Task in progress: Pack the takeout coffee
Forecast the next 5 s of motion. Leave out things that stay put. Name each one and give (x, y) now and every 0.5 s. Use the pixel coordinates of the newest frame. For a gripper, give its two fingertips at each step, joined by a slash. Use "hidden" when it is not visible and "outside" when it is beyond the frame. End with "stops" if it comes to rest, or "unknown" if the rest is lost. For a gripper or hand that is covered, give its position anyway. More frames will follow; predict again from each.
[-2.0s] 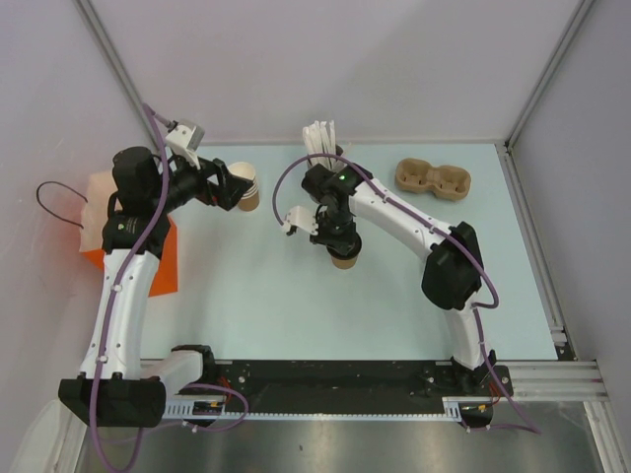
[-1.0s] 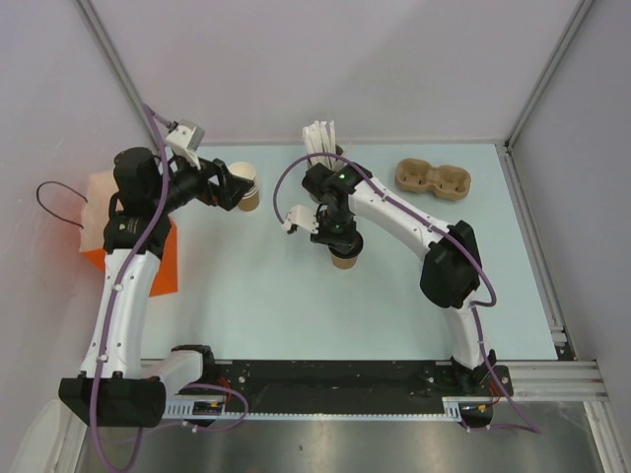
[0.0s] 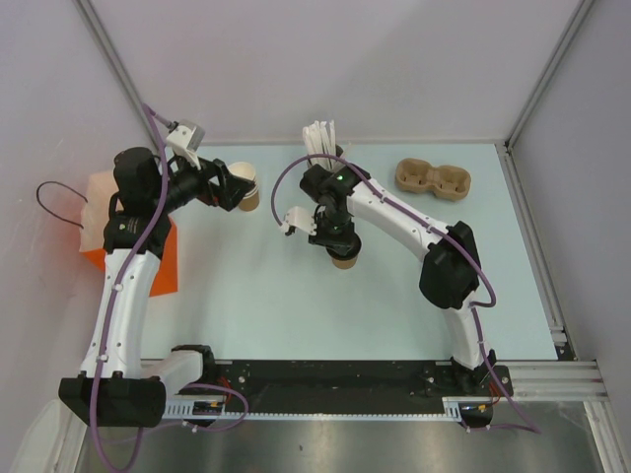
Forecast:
robot's left gripper: (225, 167)/(253, 181) (225, 168)/(253, 181) (246, 174)/(271, 190) (302, 213)/(322, 230) (306, 230)/(325, 243) (305, 234)/(325, 246) (308, 233)/(328, 244) (310, 234)/(330, 246) (312, 233)/(331, 244) (322, 225)/(340, 236) (326, 231)/(343, 241)
robot's right gripper: (343, 253)/(343, 251) (343, 251)/(343, 242) (358, 222)/(366, 205) (374, 227)/(384, 217) (374, 228)/(382, 221) (372, 232)/(381, 226) (367, 236)/(377, 231) (370, 241)/(381, 237) (374, 239)/(386, 235) stops

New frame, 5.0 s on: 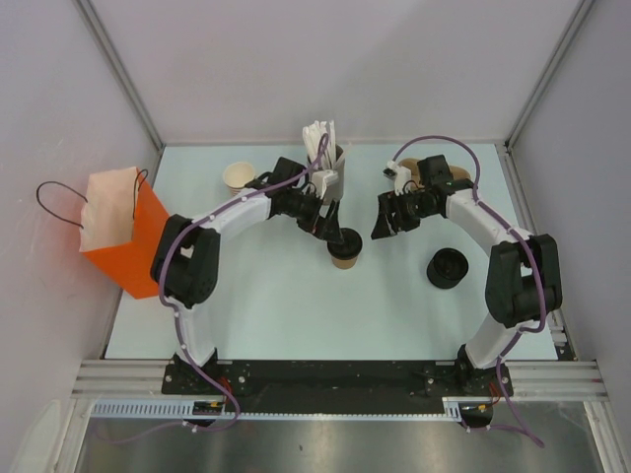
robot's left gripper: (326, 232)/(343, 241) (330, 236)/(344, 244) (336, 239)/(344, 243) stops
robot's right gripper: (373, 236)/(387, 231) (372, 237)/(385, 232) (368, 236)/(380, 232) (358, 241)/(368, 240) (364, 241)/(369, 241) (361, 245)/(363, 245) (361, 245)/(363, 246) (361, 247)/(363, 248) (362, 243)/(366, 244) (360, 225)/(364, 226) (352, 230)/(356, 231)

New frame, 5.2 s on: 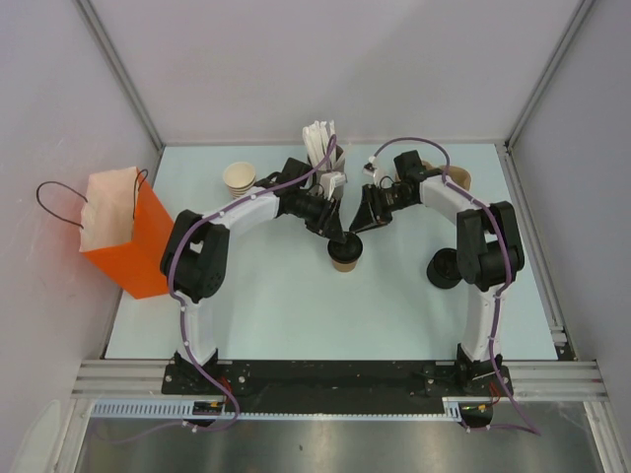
robot's left gripper: (339, 238)/(345, 242) (339, 238)/(345, 242) (339, 239)/(344, 242) (339, 239)/(344, 242) (339, 238)/(344, 242) (337, 237)/(344, 241) (336, 237)/(344, 241) (331, 236)/(340, 239) (322, 231)/(331, 232) (315, 245)/(324, 247) (318, 252)/(325, 252)
robot's right gripper: (350, 230)/(355, 231) (350, 231)/(353, 232) (350, 233)/(352, 234) (349, 233)/(354, 232) (353, 220)/(362, 217) (349, 243)/(360, 239) (348, 242)/(358, 239) (347, 242)/(356, 239) stops

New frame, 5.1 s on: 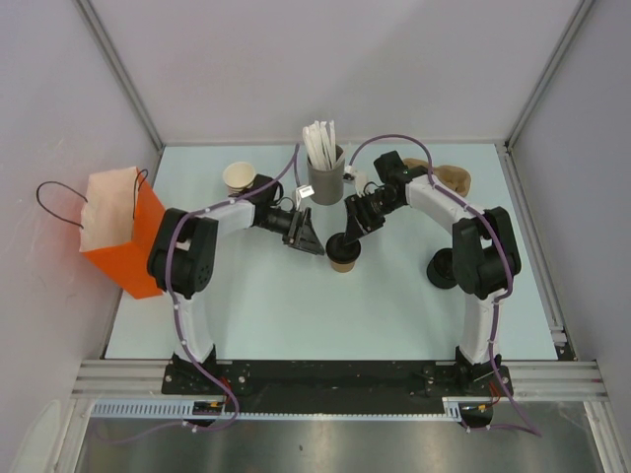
robot's left gripper: (319, 252)/(325, 253) (324, 254)/(332, 255) (325, 255)/(330, 256) (327, 256)/(331, 257) (327, 258)/(330, 258) (326, 260)/(330, 260) (323, 254)/(329, 255) (316, 252)/(323, 255) (312, 220)/(326, 233) (315, 240)/(327, 253) (314, 235)/(327, 252)

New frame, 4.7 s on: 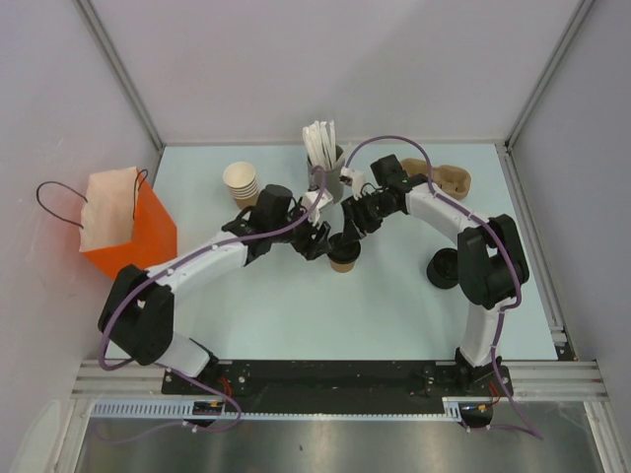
robot's left gripper: (318, 233)/(331, 248) (306, 229)/(319, 247) (272, 199)/(283, 220) (310, 251)/(311, 272) (329, 266)/(328, 284) (336, 269)/(334, 284) (341, 259)/(339, 275) (345, 255)/(344, 264) (346, 256)/(344, 266) (346, 253)/(342, 276) (342, 238)/(341, 264)

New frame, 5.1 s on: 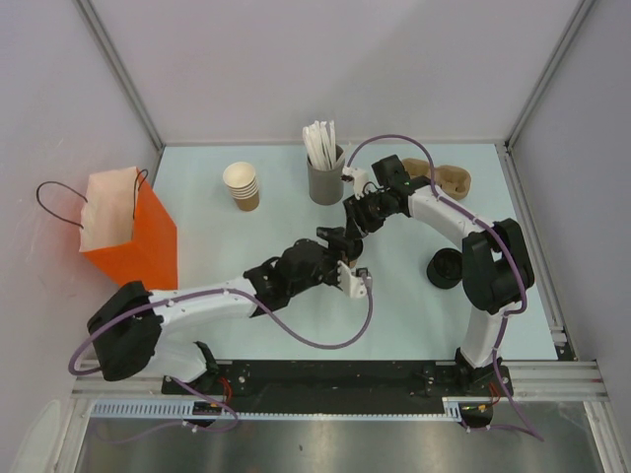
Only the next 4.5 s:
robot's left gripper: (342, 228)/(342, 256) (304, 181)/(315, 215) (300, 210)/(317, 235) (318, 231)/(334, 247) (326, 231)/(341, 244) (331, 224)/(347, 236) (315, 193)/(335, 209) (266, 183)/(292, 199) (235, 183)/(266, 203) (233, 187)/(264, 205)
robot's right gripper: (347, 239)/(355, 234) (347, 239)/(354, 233) (347, 239)/(355, 233) (350, 240)/(360, 232) (352, 245)/(363, 236) (366, 220)/(378, 210) (355, 244)/(364, 229) (351, 253)/(360, 236) (351, 251)/(361, 232) (348, 253)/(362, 232)

